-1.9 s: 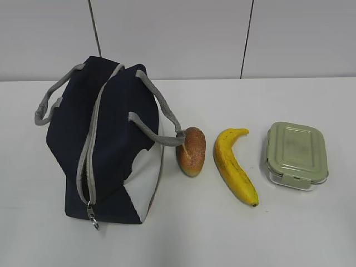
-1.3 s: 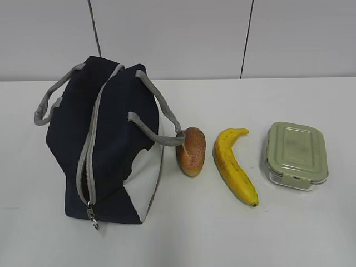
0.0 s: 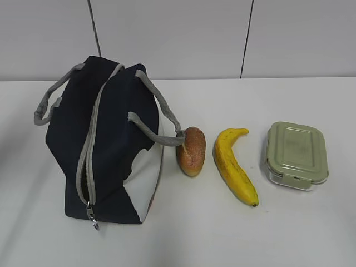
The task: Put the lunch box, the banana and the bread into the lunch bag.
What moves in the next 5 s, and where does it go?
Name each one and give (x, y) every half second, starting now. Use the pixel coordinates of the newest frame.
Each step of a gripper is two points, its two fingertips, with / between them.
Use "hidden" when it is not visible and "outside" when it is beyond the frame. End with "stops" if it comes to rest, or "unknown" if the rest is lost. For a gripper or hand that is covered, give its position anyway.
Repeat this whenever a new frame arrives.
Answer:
robot's left gripper: outside (19, 67)/(40, 63) (53, 84)/(75, 81) (63, 95)/(83, 92) (76, 91)/(76, 91) stops
robot's right gripper: outside outside outside outside outside outside outside outside outside (339, 183)/outside (325, 166)/(346, 175)

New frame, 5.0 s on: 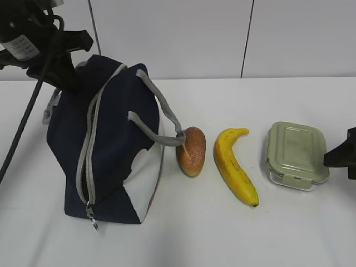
navy lunch bag with grey handles: (107, 141) (107, 141) (107, 141) (107, 141) (107, 141) (107, 141) (107, 141) (107, 141) (115, 139) (123, 137) (127, 135)
green-lidded lunch box: (296, 155) (296, 155) (296, 155) (296, 155) (296, 155) (295, 155) (292, 155) (286, 146) (261, 96) (226, 55) (174, 46)
robot's left gripper: (78, 90)/(78, 90) (78, 90)/(78, 90) (78, 90)/(78, 90) (78, 91)/(78, 90) (78, 90)/(78, 90) (78, 90)/(78, 90) (78, 90)/(78, 90) (78, 90)/(78, 90) (94, 85)/(95, 85) (106, 79)/(106, 79) (110, 77)/(110, 77)
robot's right gripper: (326, 166)/(348, 175) (326, 160)/(344, 172) (321, 147)/(337, 162) (317, 148)/(338, 166) (307, 150)/(325, 167) (302, 155)/(318, 172) (302, 156)/(312, 168) (298, 147)/(307, 161) (284, 109)/(290, 125) (236, 34)/(238, 57) (187, 46)/(192, 70)

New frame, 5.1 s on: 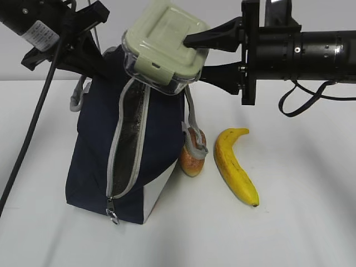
navy lunch bag with grey handles: (127, 135) (130, 136) (133, 137) (126, 137) (121, 137) (115, 135) (117, 136) (118, 137) (115, 137) (112, 138) (109, 138)
green-lidded lunch box: (165, 48) (160, 90) (164, 125) (139, 119) (128, 114) (126, 109) (129, 122) (129, 131) (123, 138) (116, 143) (109, 145)
robot's left gripper: (110, 76)/(110, 76) (110, 76)/(110, 76) (111, 75)/(111, 75) (109, 80)/(109, 80) (107, 82)/(107, 82) (107, 82)/(107, 82) (107, 82)/(107, 82) (106, 83)/(107, 83) (105, 85)/(105, 85) (92, 93)/(92, 93) (87, 95)/(87, 95)
robot's right gripper: (180, 48)/(185, 73) (173, 90)/(184, 108) (174, 125)/(185, 139) (141, 114)/(156, 128) (126, 119)/(140, 134) (125, 109)/(138, 125) (136, 127)/(149, 141) (135, 132)/(149, 147) (125, 127)/(142, 150) (116, 106)/(133, 131) (129, 82)/(153, 99)

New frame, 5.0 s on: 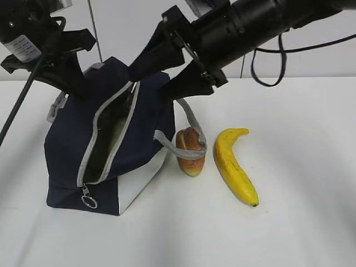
yellow banana: (233, 166) (233, 166) (233, 166) (233, 166) (234, 167) (217, 145) (163, 83) (121, 72) (111, 105) (110, 116) (113, 110)
robot's right gripper: (134, 84)/(159, 99) (217, 115)/(247, 112) (225, 155)/(253, 148) (217, 171)/(243, 164) (219, 178)/(238, 173) (231, 154)/(245, 150) (164, 75)/(178, 78) (95, 74)/(111, 79) (99, 122)/(114, 124) (86, 129)/(100, 136) (98, 106)/(112, 116)

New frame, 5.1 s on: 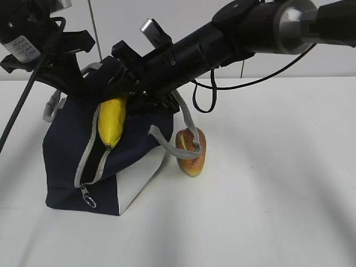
yellow banana: (113, 109) (116, 106) (116, 114) (107, 136) stops
robot's right gripper: (99, 103)/(113, 113) (98, 96)/(117, 111) (94, 102)/(122, 122) (125, 59)/(152, 79) (191, 81)/(220, 81) (214, 133)/(244, 130) (207, 136)/(235, 136) (199, 139)/(226, 140) (190, 143)/(216, 145) (182, 145)/(208, 147) (177, 153)/(202, 156)

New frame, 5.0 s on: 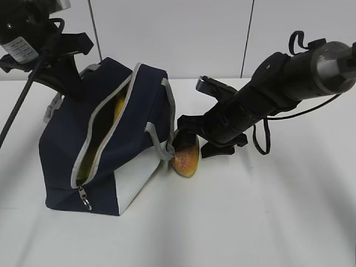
brown bread roll: (185, 152) (191, 138) (179, 107) (154, 71) (133, 73) (122, 117) (118, 130) stops
robot's right gripper: (176, 153)/(201, 156) (180, 151)/(194, 152) (221, 78)/(235, 80) (185, 46)/(199, 57) (119, 75)/(135, 87) (121, 116)/(135, 127) (107, 120)/(133, 140) (110, 91)/(137, 112) (146, 92)/(172, 105) (143, 121)/(169, 131) (148, 121)/(151, 122)

